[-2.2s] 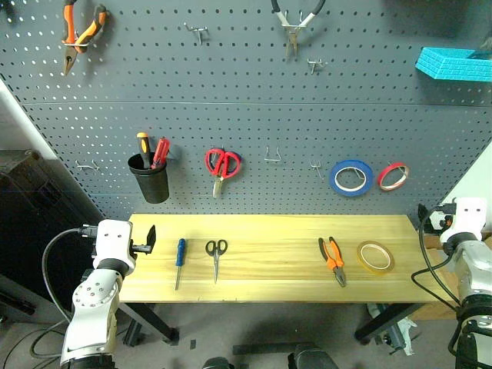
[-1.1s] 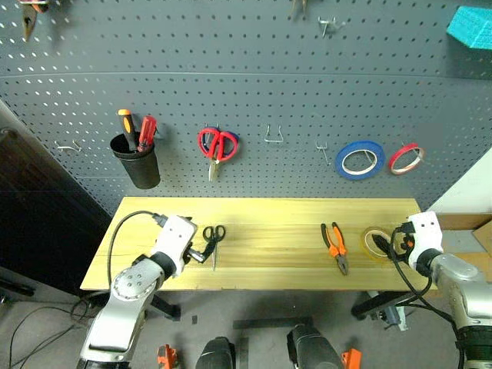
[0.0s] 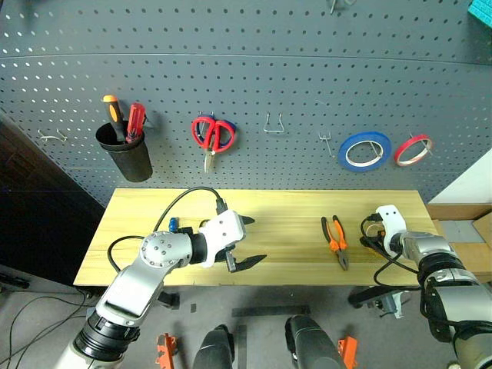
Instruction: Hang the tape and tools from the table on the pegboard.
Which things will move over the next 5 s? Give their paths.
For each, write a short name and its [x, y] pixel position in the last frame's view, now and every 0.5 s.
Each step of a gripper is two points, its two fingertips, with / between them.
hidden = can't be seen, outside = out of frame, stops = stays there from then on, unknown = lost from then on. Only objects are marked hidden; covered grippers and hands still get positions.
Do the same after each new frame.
yellow tape roll: [378, 238] [372, 234] [365, 199] [346, 161] [336, 146] [332, 147] [332, 147] [326, 147] [329, 146] stops
orange-handled pliers: [336, 241] [334, 243] [341, 241] [340, 240] [339, 239] [338, 239] [338, 239] [333, 236] [301, 172] [279, 86] [282, 82]
left gripper: [255, 221]/[268, 255] [250, 217]/[263, 250] [234, 200]/[253, 229] [241, 192]/[261, 222] [231, 198]/[248, 229] [226, 209]/[240, 241] [233, 218]/[245, 251] [230, 220]/[245, 250] [216, 207]/[238, 230] [214, 181]/[241, 202] [218, 171]/[246, 193]
right gripper: [361, 239]/[380, 234] [358, 238]/[368, 234] [344, 214]/[354, 210] [321, 177]/[331, 173] [316, 195]/[337, 190] [319, 226]/[344, 221] [327, 239]/[346, 235] [326, 240]/[338, 237] [290, 175]/[308, 172] [263, 88]/[289, 87] [267, 85]/[295, 80]

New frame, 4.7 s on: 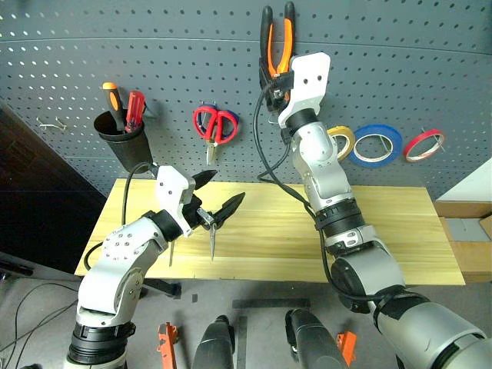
orange-handled pliers: [278, 58] [285, 98] [294, 111] [292, 111] [293, 110] [291, 111] [288, 110] [288, 109] [293, 109] stops
small black-handled scissors: [212, 229] [213, 228] [214, 228] [212, 228] [214, 228] [217, 227] [214, 226] [211, 213] [210, 145] [210, 138] [209, 139]
left gripper: [218, 171]/[245, 192] [219, 171]/[247, 193] [212, 188]/[240, 204] [184, 231]/[215, 240] [191, 235]/[220, 239] [206, 229]/[227, 231] [206, 230]/[218, 231] [207, 219]/[211, 221] [203, 155]/[210, 158] [202, 148]/[209, 151] [193, 171]/[208, 175]
right gripper: [261, 58]/[289, 59] [271, 103]/[298, 94] [266, 144]/[301, 139] [246, 212]/[271, 194] [244, 227]/[267, 208] [245, 238]/[266, 216] [254, 231]/[276, 206] [261, 215]/[284, 187] [254, 187]/[282, 156] [250, 179]/[279, 148] [249, 189]/[276, 161]

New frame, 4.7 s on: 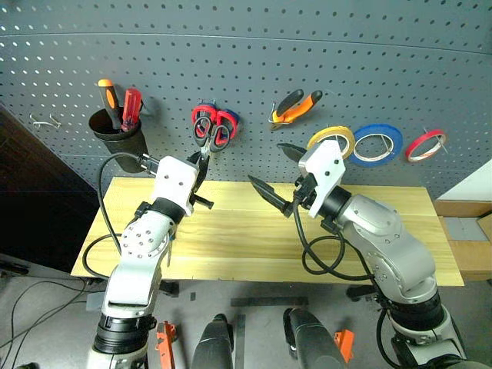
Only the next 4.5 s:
yellow tape roll: [331, 145] [329, 145] [329, 144] [331, 141] [329, 140] [327, 138] [330, 143] [328, 148] [321, 151] [313, 154]
orange-handled pliers: [295, 108] [294, 108] [293, 107] [294, 103] [292, 102] [289, 101] [295, 107] [295, 113] [288, 118] [280, 122]
small black-handled scissors: [209, 141] [208, 138] [207, 135] [206, 131] [202, 129] [198, 128] [208, 129] [211, 133] [206, 138] [202, 143]
blue screwdriver: [171, 231] hidden hidden [168, 228] [155, 227] [141, 225] [94, 124] [61, 43] [92, 85] [123, 126]
left gripper: [202, 151]/[209, 155] [186, 184]/[208, 188] [167, 214]/[200, 219] [144, 230]/[172, 232] [140, 225]/[159, 226] [136, 221]/[145, 219] [86, 117]/[101, 118] [50, 33]/[70, 35] [78, 66]/[96, 65] [107, 99]/[122, 94]
right gripper: [248, 175]/[276, 145] [250, 199]/[276, 172] [248, 222]/[272, 198] [228, 243]/[251, 216] [227, 238]/[249, 209] [225, 234]/[246, 203] [218, 190]/[242, 158] [211, 152]/[240, 120] stops

